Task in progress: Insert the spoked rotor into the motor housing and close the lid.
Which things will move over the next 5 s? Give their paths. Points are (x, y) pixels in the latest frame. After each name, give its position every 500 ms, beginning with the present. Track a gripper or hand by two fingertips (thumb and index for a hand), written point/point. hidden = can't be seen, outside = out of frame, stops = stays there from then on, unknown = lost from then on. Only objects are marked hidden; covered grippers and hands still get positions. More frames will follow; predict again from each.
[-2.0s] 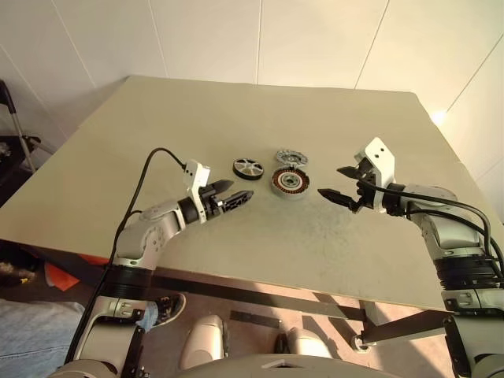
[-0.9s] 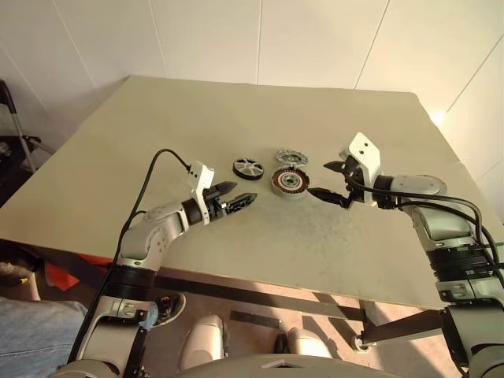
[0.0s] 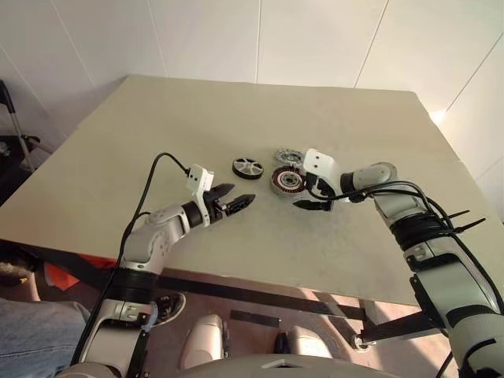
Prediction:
motor housing with copper coils: (290, 183) (290, 183) (290, 183) (293, 186) (296, 189) (301, 198) (287, 205) stops
gray metal lid: (291, 158) (291, 158) (291, 158) (292, 160) (294, 164) (294, 171) (284, 175) stops
left gripper: (235, 185)/(255, 195) (235, 187)/(256, 197) (234, 186)/(254, 195) (234, 186)/(256, 195) (235, 186)/(256, 195) (236, 186)/(257, 195) (236, 186)/(256, 196) (237, 187)/(258, 197) (238, 189)/(258, 199) (241, 192)/(261, 202) (241, 193)/(262, 204)
right gripper: (299, 173)/(292, 203) (288, 175)/(280, 203) (288, 177)/(281, 206) (292, 182)/(287, 206) (296, 187)/(293, 207) (301, 197)/(300, 216) (294, 200)/(288, 224) (317, 167)/(303, 187) (338, 180)/(322, 199) (347, 185)/(330, 199) (341, 184)/(325, 197)
human hand: outside outside outside outside outside (448, 137)/(439, 131) (475, 146)/(465, 147) (477, 149)/(464, 153) (483, 141)/(469, 146) (498, 138)/(491, 137) outside

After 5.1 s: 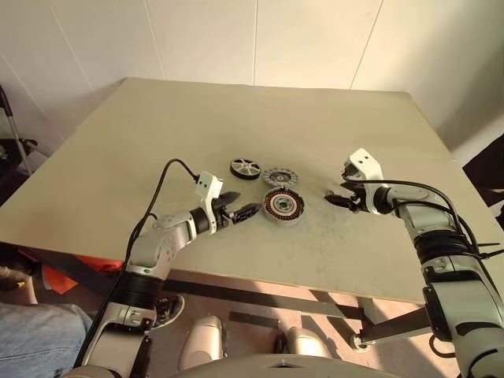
small metal ring: (329, 193) (316, 196) (300, 200) (284, 204) stops
right gripper: (339, 184)/(324, 197) (323, 189)/(312, 199) (303, 195)/(296, 202) (284, 200)/(281, 206) (282, 202)/(279, 207) (284, 200)/(280, 205) (284, 200)/(280, 205) (283, 199)/(280, 204) (287, 194)/(279, 209) (286, 198)/(280, 207) (285, 199)/(281, 203)

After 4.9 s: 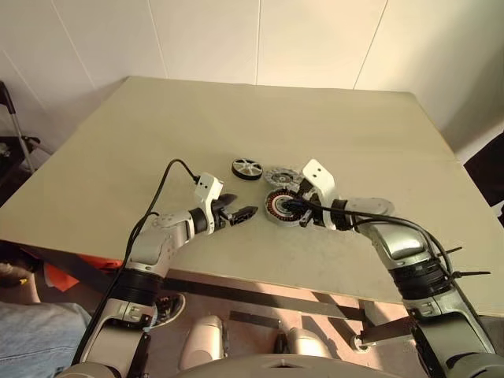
spoked rotor: (247, 169) (247, 169) (247, 169) (244, 167) (252, 157) (293, 175) (297, 205) (294, 206) (292, 207) stops
left gripper: (237, 196)/(258, 207) (236, 192)/(257, 202) (256, 170)/(268, 164) (240, 172)/(247, 165) (249, 162)/(253, 155) (289, 178)/(295, 174) (295, 206)/(300, 203) (278, 201)/(283, 196) (261, 196)/(265, 189) (248, 192)/(251, 185) (245, 190)/(248, 184)
right gripper: (285, 201)/(281, 205) (286, 191)/(282, 195) (295, 158)/(291, 161) (306, 154)/(302, 157) (340, 152)/(336, 154) (369, 161)/(365, 163) (373, 161)/(369, 164) (370, 160)/(366, 163) (367, 159)/(363, 162) (350, 162)/(347, 166) (331, 174)/(329, 181)

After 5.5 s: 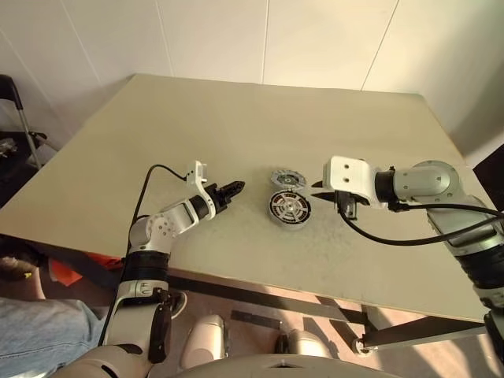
motor housing with copper coils: (290, 209) (287, 208) (285, 208) (285, 208) (288, 198) (278, 191) (268, 195) (263, 198) stops
gray metal lid: (288, 178) (286, 177) (284, 177) (284, 177) (312, 180) (309, 191) (303, 200) (301, 204) stops
spoked rotor: (290, 207) (287, 206) (285, 206) (285, 206) (290, 196) (281, 189) (269, 192) (263, 195) stops
left gripper: (243, 187)/(245, 183) (242, 196)/(244, 191) (240, 198)/(243, 194) (240, 199)/(243, 194) (242, 198)/(245, 194) (242, 201)/(244, 195) (240, 201)/(242, 196) (239, 200)/(242, 194) (246, 197)/(250, 191) (246, 199)/(249, 194) (245, 202)/(248, 196)
right gripper: (311, 186)/(311, 195) (304, 198)/(306, 206) (302, 199)/(304, 208) (299, 204)/(306, 215) (301, 202)/(309, 215) (290, 197)/(283, 209) (271, 194)/(266, 209) (275, 165)/(260, 182) (291, 171)/(274, 176) (301, 195)/(289, 193) (310, 218)/(304, 210)

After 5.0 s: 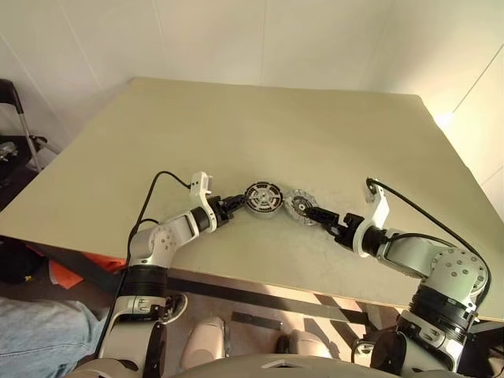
motor housing with copper coils: (264, 199) (262, 199) (263, 199) (262, 199) (266, 199) (279, 207) (280, 209) stops
gray metal lid: (302, 206) (299, 198) (294, 180) (293, 179) (301, 180) (313, 185) (317, 195) (312, 187) (305, 181) (314, 187) (310, 183)
spoked rotor: (264, 197) (262, 197) (263, 197) (262, 196) (266, 196) (279, 205) (280, 207) stops
right gripper: (310, 218)/(304, 210) (300, 208)/(291, 194) (282, 180)/(275, 175) (275, 177)/(269, 172) (282, 179)/(276, 174) (299, 191)/(293, 186) (305, 196)/(300, 191) (306, 193)/(301, 188) (302, 191)/(296, 186) (307, 195)/(302, 191) (311, 191)/(306, 187)

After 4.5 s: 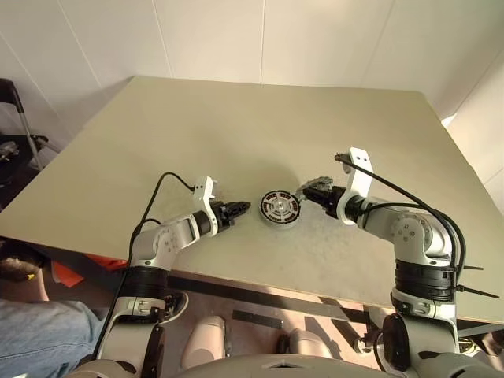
gray metal lid: (314, 187) (310, 183) (306, 181) (306, 181) (304, 179) (309, 187) (309, 189) (307, 188) (305, 188) stops
right gripper: (307, 195)/(302, 191) (311, 191)/(306, 187) (311, 184)/(306, 181) (310, 187)/(306, 184) (312, 188)/(307, 186) (321, 173)/(312, 176) (315, 196)/(316, 210) (303, 199)/(312, 219) (297, 197)/(307, 217) (297, 197)/(307, 218) (295, 203)/(301, 214)

